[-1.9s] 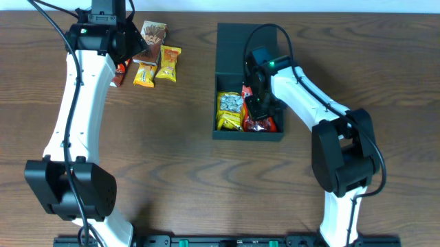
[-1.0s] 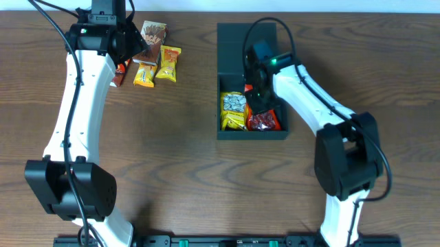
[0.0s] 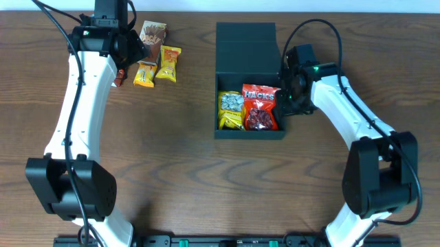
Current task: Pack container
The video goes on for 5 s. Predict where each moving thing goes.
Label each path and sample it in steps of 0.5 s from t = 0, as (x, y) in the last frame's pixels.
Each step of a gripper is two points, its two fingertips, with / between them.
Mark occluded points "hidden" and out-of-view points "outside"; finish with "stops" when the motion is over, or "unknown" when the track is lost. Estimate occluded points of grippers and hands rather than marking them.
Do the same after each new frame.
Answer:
yellow candy bag: (231, 110) (228, 110) (222, 108) stops
red Hello Panda box: (115, 64) (115, 64) (115, 64) (115, 64) (116, 64) (118, 64) (119, 66) (111, 60) (149, 60) (212, 81) (223, 101)
robot's left gripper: (105, 57)/(137, 42) (105, 57)/(137, 42) (105, 57)/(138, 42) (76, 40)/(112, 37) (97, 41)/(126, 51) (105, 50)/(132, 62) (108, 61)/(130, 69) (104, 63)/(125, 68) (123, 46)/(144, 50) (211, 76)/(231, 81) (225, 100)/(243, 102)
robot's right gripper: (287, 110)/(287, 110) (284, 106)/(284, 106) (277, 105)/(277, 105) (283, 79)/(307, 78) (282, 79)/(317, 77) (283, 81)/(317, 79) (283, 81)/(317, 79) (285, 74)/(320, 72) (321, 51)/(359, 55) (340, 51)/(378, 58) (343, 51)/(381, 58)

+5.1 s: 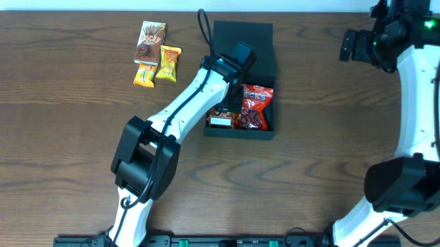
red Hello Panda box: (223, 104) (216, 97) stops
robot's left gripper: (221, 101)/(239, 103) (209, 99)/(241, 101) (218, 82)/(247, 85) (228, 95)/(228, 95) (225, 104)/(225, 104) (221, 93)/(222, 93) (221, 96)/(222, 96) (208, 64)/(209, 64) (145, 29)/(164, 29) (137, 29)/(166, 30) (139, 34)/(168, 35)

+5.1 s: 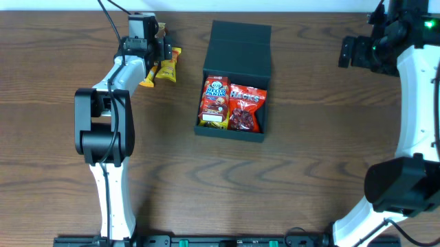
brown Pocky box: (151, 43) (150, 43) (150, 43) (146, 34) (154, 22) (226, 69) (239, 93) (242, 106) stops
long yellow snack packet: (168, 63) (172, 70) (174, 71) stops
robot's left gripper: (139, 34)/(168, 36) (140, 45)/(166, 47) (142, 46)/(164, 48) (139, 35)/(161, 37) (150, 24)/(174, 28) (217, 73)/(240, 80) (235, 105)/(259, 110) (231, 105)/(264, 109) (193, 72)/(229, 74) (126, 59)/(160, 48) (125, 58)/(157, 47)
robot's right gripper: (342, 59)/(379, 66) (341, 60)/(379, 67) (341, 60)/(379, 67) (342, 59)/(379, 66) (345, 55)/(383, 62) (369, 57)/(406, 68) (369, 56)/(406, 68) (367, 56)/(404, 67) (369, 60)/(370, 61) (285, 90)/(285, 90) (260, 115)/(260, 115)

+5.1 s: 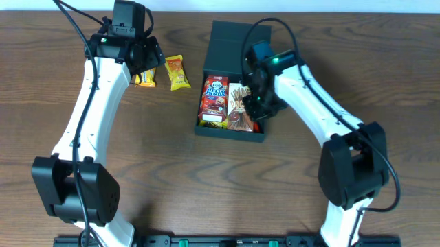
robot's left gripper: (125, 58)/(158, 47) (125, 59)/(158, 47) (125, 59)/(158, 47) (125, 59)/(158, 47) (127, 60)/(159, 48) (126, 59)/(158, 48) (116, 67)/(148, 59) (108, 65)/(139, 60) (132, 65)/(161, 68) (135, 67)/(161, 70) (137, 66)/(161, 69)
robot's right gripper: (258, 119)/(258, 119) (257, 119)/(257, 119) (257, 125)/(257, 125) (253, 123)/(253, 123) (253, 107)/(253, 107) (255, 97)/(255, 97) (231, 70)/(254, 64) (214, 63)/(243, 54) (230, 63)/(262, 55) (237, 60)/(270, 53) (238, 63)/(270, 55)

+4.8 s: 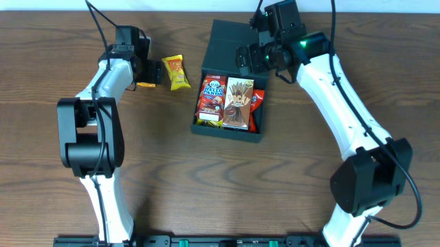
small orange-yellow snack packet: (146, 75) (146, 75) (146, 75) (147, 65) (148, 55) (149, 45) (208, 71) (250, 92) (260, 99) (253, 96) (251, 97)
robot's left gripper: (136, 63)/(160, 66) (139, 66)/(159, 69) (141, 67)/(157, 69) (142, 68)/(156, 68) (142, 68)/(155, 67) (150, 35)/(164, 36) (221, 59)/(235, 62) (258, 92)/(272, 96) (270, 97)/(284, 99) (254, 88)/(268, 91) (250, 90)/(265, 93)
robot's right gripper: (238, 61)/(270, 54) (238, 63)/(270, 56) (245, 60)/(277, 54) (276, 47)/(312, 44) (302, 46)/(340, 46) (329, 45)/(369, 48) (366, 49)/(406, 57) (382, 51)/(422, 62) (379, 51)/(419, 62) stops

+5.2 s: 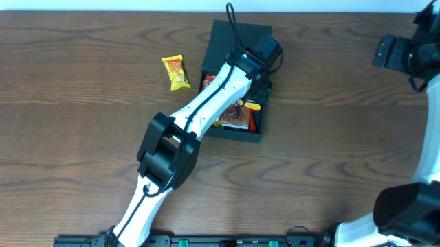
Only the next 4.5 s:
robot's left gripper: (246, 89)/(269, 94) (247, 89)/(269, 93) (250, 78)/(274, 83) (263, 81)/(264, 81) (268, 83)/(268, 83) (270, 86)/(270, 86) (271, 86)/(272, 86) (266, 85)/(266, 85) (264, 106)/(265, 106) (262, 113)/(263, 113)

